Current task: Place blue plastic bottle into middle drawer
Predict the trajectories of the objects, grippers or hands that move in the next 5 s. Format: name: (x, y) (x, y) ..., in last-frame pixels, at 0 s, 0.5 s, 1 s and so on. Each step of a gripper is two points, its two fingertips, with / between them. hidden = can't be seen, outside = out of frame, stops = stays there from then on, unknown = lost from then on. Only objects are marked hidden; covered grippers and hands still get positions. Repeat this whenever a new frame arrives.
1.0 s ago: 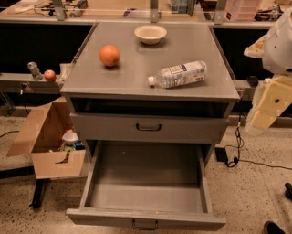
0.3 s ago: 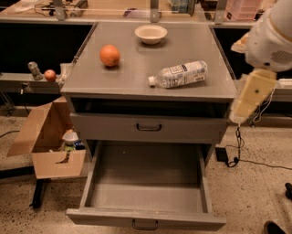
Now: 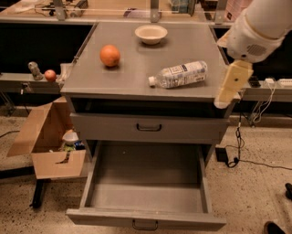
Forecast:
clear plastic bottle with white cap: (179, 75) (179, 75) (179, 75) (179, 75) (179, 75) (175, 74) (172, 69) (169, 64) (168, 71) (181, 96) (193, 121)
robot gripper with yellow fingers: (220, 106)/(218, 43) (205, 90)/(207, 41) (192, 84)/(198, 43) (185, 86)/(191, 50) (177, 89)/(184, 57) (175, 90)/(178, 65) (172, 83)/(175, 61) (169, 79)/(173, 53) (168, 87)/(171, 59) (181, 111)/(183, 83) (192, 136)/(195, 109)

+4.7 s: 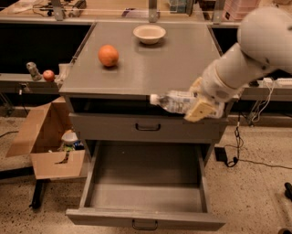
clear plastic bottle with white cap: (188, 104) (195, 129) (196, 148) (195, 164) (193, 181) (187, 185) (179, 187) (171, 187) (167, 185) (165, 185) (163, 192)
robot gripper with yellow fingers: (188, 119)/(191, 90) (194, 144)/(197, 118) (195, 162)/(198, 138) (194, 177)/(197, 154) (192, 194)/(194, 173) (187, 197)/(189, 176) (177, 197)/(181, 178) (168, 196)/(174, 179) (164, 194)/(171, 178) (163, 193)/(172, 173) (162, 198)/(175, 165)

